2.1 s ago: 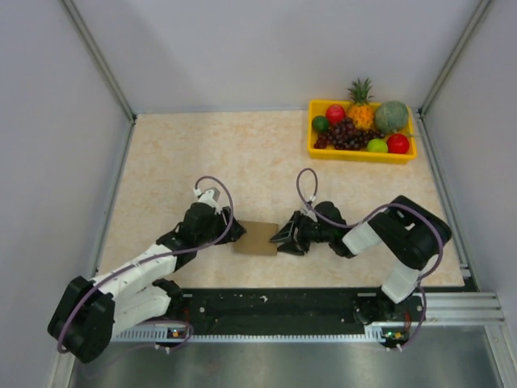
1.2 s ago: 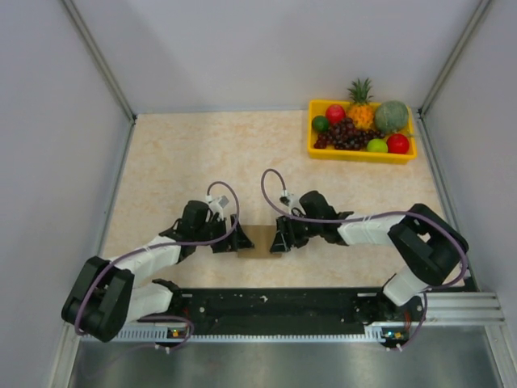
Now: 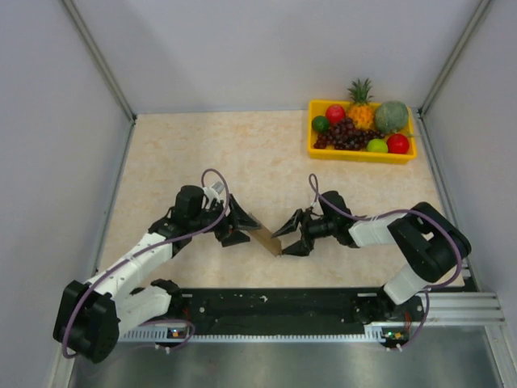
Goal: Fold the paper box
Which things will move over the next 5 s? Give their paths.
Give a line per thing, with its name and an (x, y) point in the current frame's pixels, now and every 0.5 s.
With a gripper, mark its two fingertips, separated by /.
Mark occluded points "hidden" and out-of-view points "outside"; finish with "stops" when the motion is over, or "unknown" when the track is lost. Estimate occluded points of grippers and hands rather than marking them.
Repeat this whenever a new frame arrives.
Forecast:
brown cardboard box: (262, 234) (251, 244) (245, 250) (245, 249) (246, 249) (250, 245) (253, 244) (257, 240) (260, 238) (263, 232) (253, 241)
robot's left gripper: (250, 238)/(260, 226) (245, 236)/(259, 227) (201, 215)/(221, 209) (158, 228)/(181, 216) (167, 237)/(189, 222) (192, 244)/(213, 227) (217, 247)/(234, 230) (226, 253)/(240, 235) (236, 244)/(246, 230) (243, 230)/(246, 225) (238, 232)/(241, 226)
robot's right gripper: (272, 236)/(279, 251) (282, 212)/(287, 228) (261, 256)/(273, 239) (238, 275)/(247, 256) (243, 264)/(249, 253) (250, 256)/(251, 254) (253, 255)/(253, 254) (257, 249)/(258, 248) (258, 246)/(259, 245) (260, 245)/(262, 243) (258, 245)/(273, 232)

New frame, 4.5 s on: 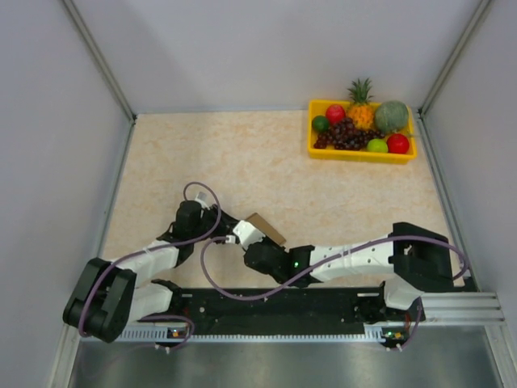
brown cardboard box: (263, 232) (253, 241) (243, 250) (244, 248) (247, 246) (248, 245) (248, 246) (247, 243) (244, 240) stops
robot's left gripper: (243, 229)/(246, 225) (236, 233)/(240, 228) (227, 246)/(231, 240) (229, 246)/(232, 239) (224, 251)/(235, 230) (226, 245)/(241, 226) (237, 258)/(245, 238) (238, 246)/(240, 238) (234, 244)/(235, 236) (230, 242)/(231, 234) (230, 241)/(231, 233)
robot's right gripper: (260, 245)/(262, 243) (258, 245)/(274, 232) (266, 271)/(276, 249) (247, 266)/(254, 245) (251, 250)/(253, 244) (257, 251)/(259, 244) (256, 248)/(257, 242) (256, 248)/(263, 230) (266, 232)/(273, 229) (270, 237)/(274, 235) (262, 237)/(265, 236)

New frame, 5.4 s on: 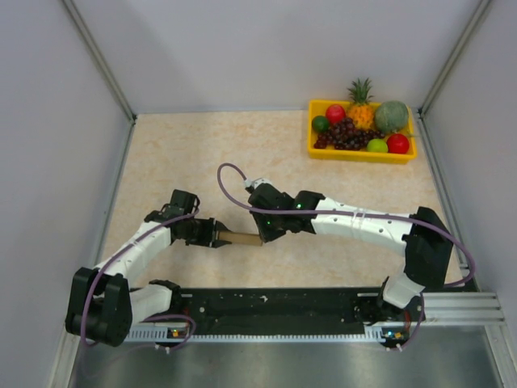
robot's right gripper: (262, 237)/(265, 235) (263, 237)/(265, 236) (263, 238)/(263, 238) (262, 235)/(262, 235) (263, 234)/(263, 234) (262, 233)/(262, 233) (262, 232)/(262, 232) (262, 232)/(262, 232) (262, 230)/(262, 230) (271, 237)/(286, 229) (243, 215)/(247, 214)

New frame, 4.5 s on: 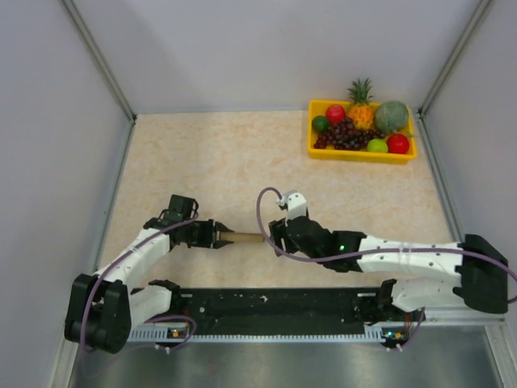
robot's right gripper: (271, 237)/(288, 228) (241, 219)/(245, 218) (239, 232)/(239, 232) (238, 230)/(238, 230) (237, 233)/(237, 233) (238, 233)/(238, 233) (239, 227)/(239, 227) (256, 222)/(263, 219) (262, 237)/(273, 239) (261, 231)/(268, 244) (259, 231)/(263, 242)

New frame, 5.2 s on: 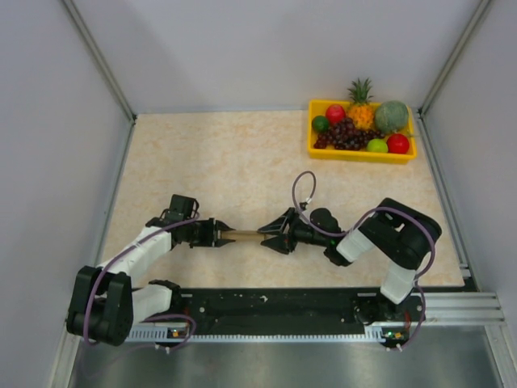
brown cardboard box: (242, 235) (242, 234) (242, 232) (245, 228) (244, 233) (244, 234) (243, 229) (248, 227) (255, 226) stops
robot's left gripper: (233, 239)/(234, 231) (232, 238)/(233, 230) (233, 236)/(233, 228) (235, 233)/(235, 225) (234, 238)/(234, 230) (234, 238)/(234, 231) (233, 245)/(235, 222) (202, 205)/(217, 185) (226, 222)/(242, 218) (231, 222)/(243, 212) (231, 223)/(241, 212)
robot's right gripper: (257, 230)/(261, 241) (257, 233)/(258, 239) (258, 233)/(260, 237) (261, 230)/(264, 232) (267, 236)/(279, 228) (257, 243)/(264, 223) (249, 234)/(251, 226) (254, 232)/(256, 226) (263, 229)/(265, 223) stops

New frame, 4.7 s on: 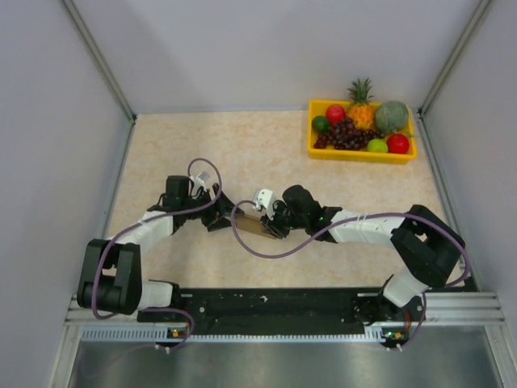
robot's right gripper: (264, 229)/(266, 223) (264, 229)/(266, 223) (263, 229)/(265, 223) (264, 235)/(269, 224) (262, 226)/(276, 218) (272, 236)/(283, 243) (270, 227)/(276, 233) (271, 231)/(276, 236) (273, 232)/(276, 234) (273, 231)/(278, 231) (261, 228)/(275, 214)

